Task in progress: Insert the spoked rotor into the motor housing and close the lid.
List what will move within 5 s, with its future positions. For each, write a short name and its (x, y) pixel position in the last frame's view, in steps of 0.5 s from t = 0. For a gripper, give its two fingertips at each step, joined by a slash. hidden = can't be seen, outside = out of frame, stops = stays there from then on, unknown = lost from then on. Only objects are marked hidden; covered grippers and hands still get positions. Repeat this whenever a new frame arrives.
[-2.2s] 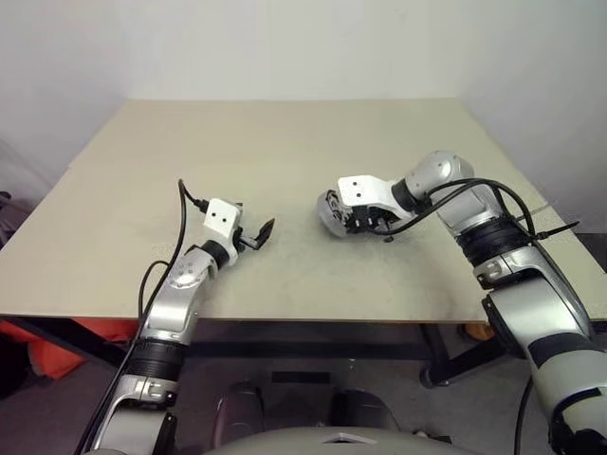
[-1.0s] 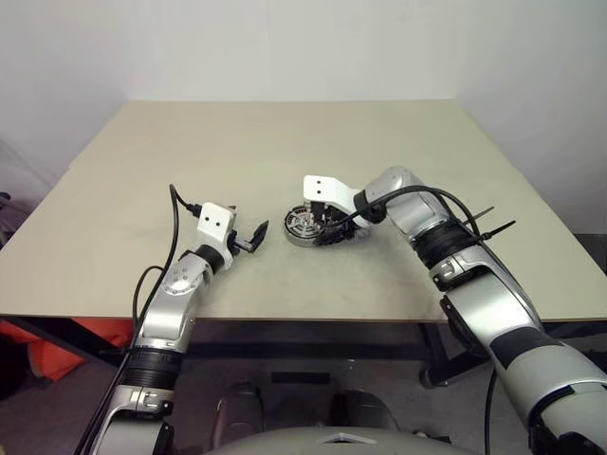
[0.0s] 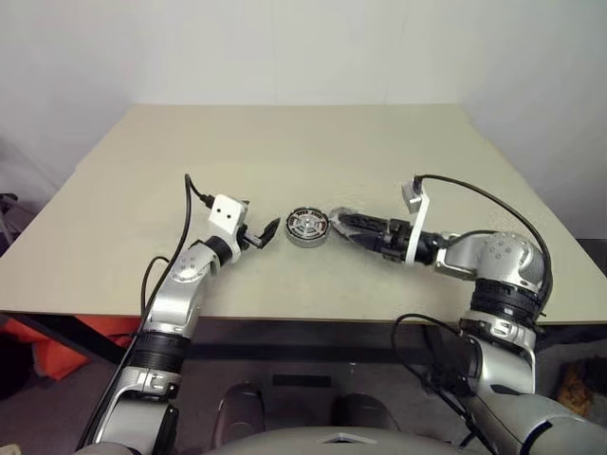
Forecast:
round grey motor lid: (349, 224) (351, 224) (340, 220) (322, 213) (311, 209) (311, 209) (307, 210) (306, 210) (304, 212) (302, 218) (303, 228)
right gripper: (338, 217)/(335, 227) (343, 220)/(356, 240) (338, 207)/(351, 228) (323, 187)/(334, 209) (298, 184)/(311, 202) (291, 207)/(316, 191) (288, 209)/(311, 192) (289, 209)/(309, 192) (290, 209)/(310, 193) (288, 216)/(307, 200) (291, 229)/(307, 209)

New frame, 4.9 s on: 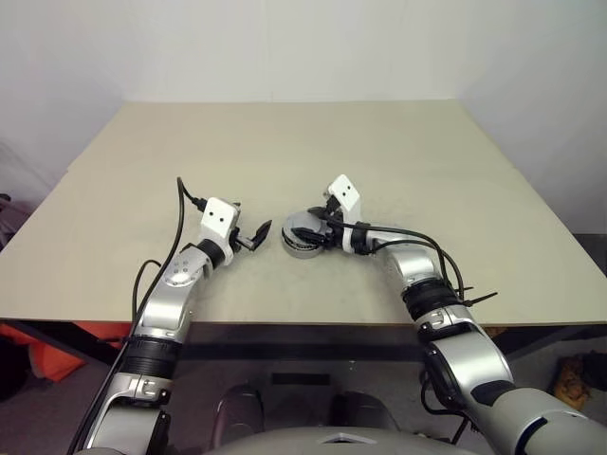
left gripper: (271, 220)/(240, 203) (271, 220)/(240, 203) (271, 220)/(240, 203) (271, 221)/(240, 204) (271, 221)/(240, 204) (273, 225)/(243, 207) (276, 227)/(247, 210) stops
right gripper: (291, 229)/(307, 209) (289, 227)/(304, 209) (291, 242)/(304, 218) stops

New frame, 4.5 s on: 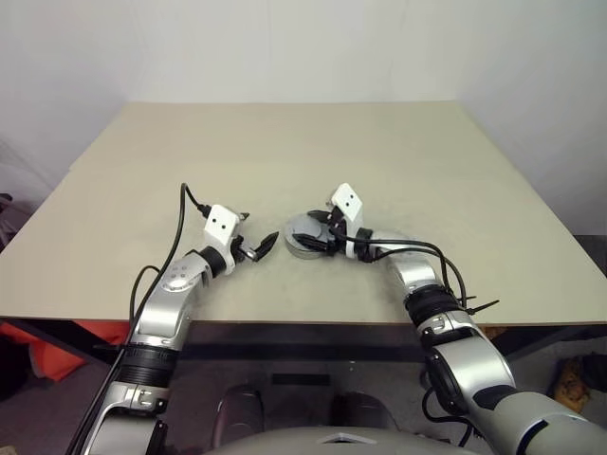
left gripper: (279, 231)/(249, 213) (278, 231)/(249, 213) (278, 231)/(249, 213) (277, 230)/(247, 213) (276, 230)/(247, 213) (276, 230)/(247, 213) (276, 231)/(247, 213) (275, 231)/(246, 213) (275, 231)/(246, 213) (277, 230)/(256, 217) (279, 228)/(270, 223)

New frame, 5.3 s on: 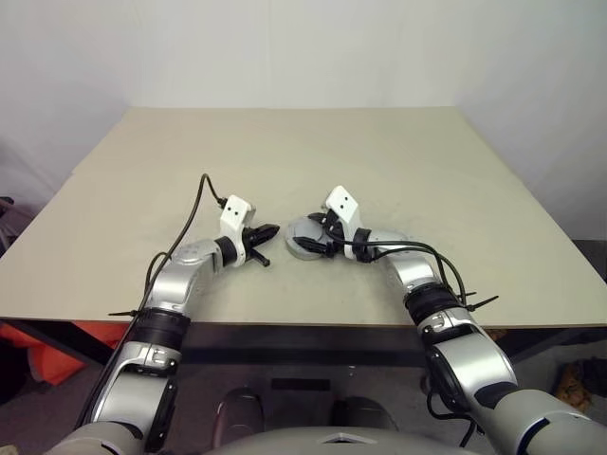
round motor housing with spoked rotor: (306, 240) (307, 240) (309, 240) (311, 241) (314, 242) (317, 244) (319, 243) (316, 240) (314, 235) (310, 227) (288, 187)
round grey motor lid: (306, 235) (307, 235) (309, 235) (311, 236) (314, 236) (317, 237) (319, 237) (315, 234) (313, 229) (310, 221) (288, 180)
left gripper: (280, 227)/(278, 226) (291, 223)/(290, 222) (296, 231)/(293, 229) (298, 232)/(295, 230) (300, 231)/(297, 229) (302, 231)/(299, 229) (304, 231)/(301, 229) (300, 231)/(297, 229) (297, 232)/(294, 230) (271, 211)/(268, 213) (243, 192)/(240, 201)
right gripper: (293, 238)/(307, 216) (293, 238)/(307, 216) (295, 238)/(309, 216) (307, 228)/(323, 216) (323, 215)/(339, 217) (336, 211)/(354, 224) (335, 233)/(354, 250) (314, 223)/(330, 246) (310, 218)/(321, 240) (311, 212)/(318, 233) (293, 171)/(299, 195)

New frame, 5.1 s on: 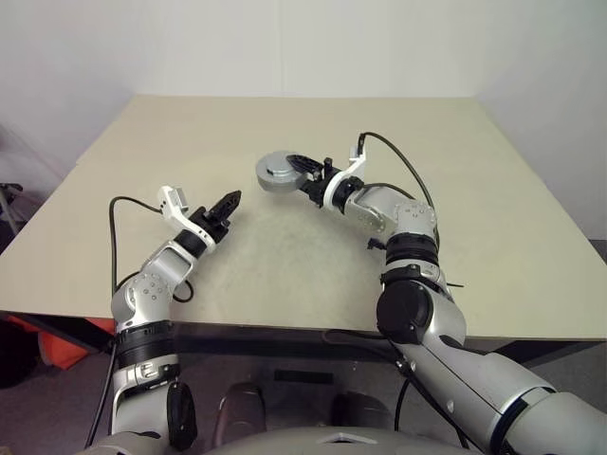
round motor housing with spoked rotor: (281, 173) (269, 178) (270, 173) (268, 173) (262, 179) (211, 200) (178, 216) (176, 218) (173, 220) stops
round grey motor lid: (281, 167) (269, 173) (270, 166) (268, 167) (262, 175) (211, 196) (178, 210) (175, 212) (172, 213) stops
left gripper: (240, 191)/(236, 201) (252, 173)/(251, 192) (264, 155)/(263, 184) (265, 157)/(263, 185) (259, 166)/(258, 190) (208, 187)/(210, 207) (164, 197)/(169, 215) (135, 186)/(140, 204) (171, 193)/(167, 200) (249, 210)/(229, 201) (280, 218)/(253, 202)
right gripper: (286, 157)/(292, 183) (273, 162)/(281, 188) (271, 155)/(279, 181) (271, 155)/(279, 182) (279, 151)/(290, 177) (289, 151)/(303, 176) (287, 156)/(301, 178) (285, 159)/(300, 178) (302, 179)/(319, 185) (332, 211)/(351, 197) (344, 226)/(364, 205)

